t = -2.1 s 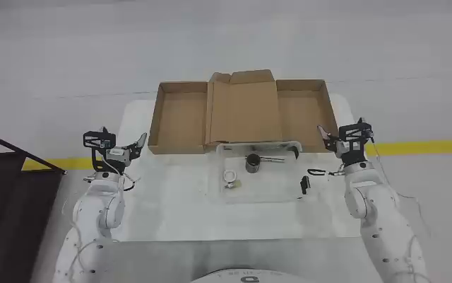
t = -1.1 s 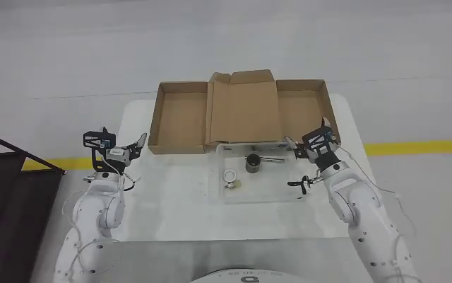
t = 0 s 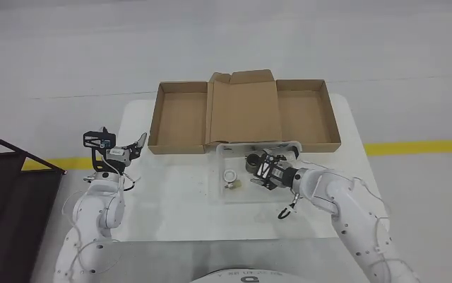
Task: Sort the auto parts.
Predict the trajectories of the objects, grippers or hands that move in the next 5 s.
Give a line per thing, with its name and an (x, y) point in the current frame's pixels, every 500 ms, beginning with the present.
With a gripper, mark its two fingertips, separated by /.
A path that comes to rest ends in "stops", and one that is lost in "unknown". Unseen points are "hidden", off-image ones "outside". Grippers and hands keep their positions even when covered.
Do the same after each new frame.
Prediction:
dark metal cylinder: (253, 163) (253, 163) (253, 163) (253, 163) (263, 157) (275, 149) (316, 128) (317, 126) (313, 126) (313, 116) (307, 115)
robot's right gripper: (251, 185)/(266, 151) (247, 177)/(259, 152) (244, 174)/(257, 150) (243, 173)/(251, 157) (244, 173)/(252, 157) (266, 157)/(277, 141) (305, 129)/(322, 121) (307, 124)/(324, 119) (302, 123)/(320, 118) (301, 111)/(319, 111) (296, 111)/(313, 111)

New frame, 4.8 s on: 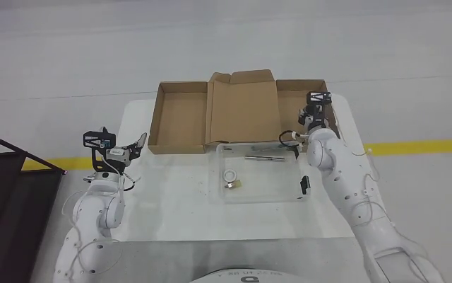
robot's right gripper: (298, 109)/(315, 110) (297, 113)/(313, 114) (288, 111)/(324, 114) (290, 102)/(324, 111) (280, 112)/(314, 104) (261, 133)/(293, 111) (250, 168)/(268, 129) (251, 171)/(266, 136) (250, 176)/(267, 137) (260, 184)/(265, 156) (259, 176)/(263, 157)

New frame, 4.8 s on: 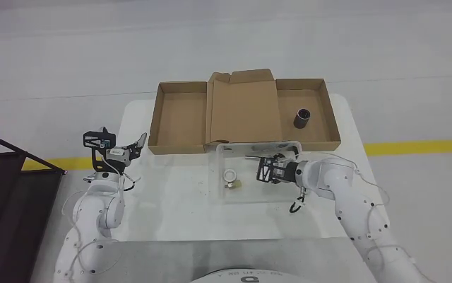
silver metal rod: (265, 158) (265, 158) (265, 158) (265, 159) (265, 160) (265, 161) (263, 161) (266, 162) (279, 146) (295, 125) (299, 126)
robot's right gripper: (258, 176)/(261, 157) (263, 173)/(267, 154) (270, 172)/(273, 155) (271, 175)/(273, 159) (266, 172)/(267, 158) (261, 168)/(262, 160) (260, 165)/(260, 163) (260, 166)/(261, 164) (270, 155)/(271, 153) (291, 128)/(292, 125) (294, 128)/(295, 126)

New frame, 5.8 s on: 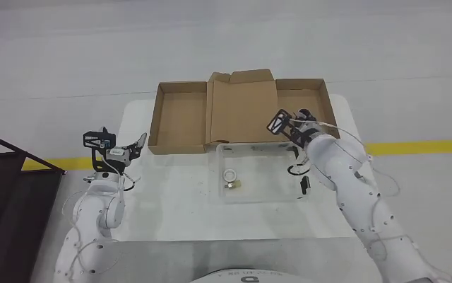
robot's left gripper: (101, 129)/(147, 134) (101, 129)/(147, 134) (101, 129)/(147, 134) (142, 111)/(188, 136) (204, 124)/(227, 164) (223, 137)/(238, 183) (235, 145)/(242, 190) (238, 145)/(246, 189) (238, 145)/(246, 189) (238, 149)/(243, 192) (238, 148)/(239, 191)
robot's right gripper: (286, 128)/(298, 113) (277, 161)/(301, 126) (285, 172)/(316, 129) stops

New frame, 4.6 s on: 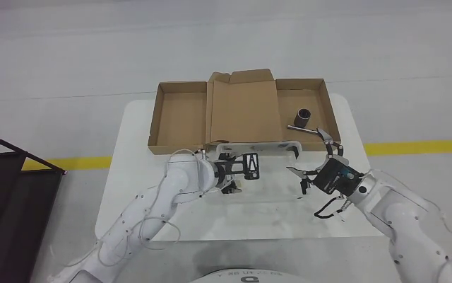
robot's left gripper: (237, 149)/(240, 193) (240, 149)/(240, 191) (245, 163)/(242, 195) (241, 173)/(237, 199) (237, 176)/(234, 196) (238, 175)/(235, 192) (241, 175)/(237, 192) (240, 183)/(239, 185) (242, 176)/(242, 176) (240, 177)/(239, 178) (245, 165)/(235, 201)

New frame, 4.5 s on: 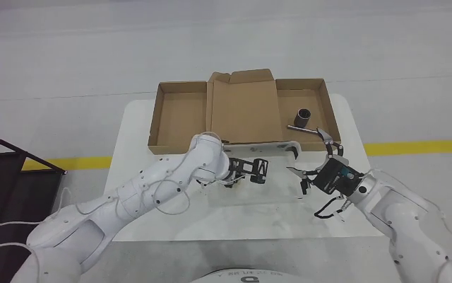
brass and silver fitting: (232, 184) (232, 184) (233, 181) (234, 177) (235, 172) (239, 166) (242, 161) (237, 155) (210, 128) (191, 118) (190, 123)
robot's left gripper: (240, 177)/(239, 178) (245, 165)/(235, 201) (242, 175)/(236, 193) (240, 179)/(238, 186) (242, 170)/(241, 174) (250, 161)/(249, 165) (252, 157)/(252, 161) (253, 153)/(253, 158) (208, 126)/(209, 130) (191, 112)/(193, 115) (190, 119)/(192, 122)

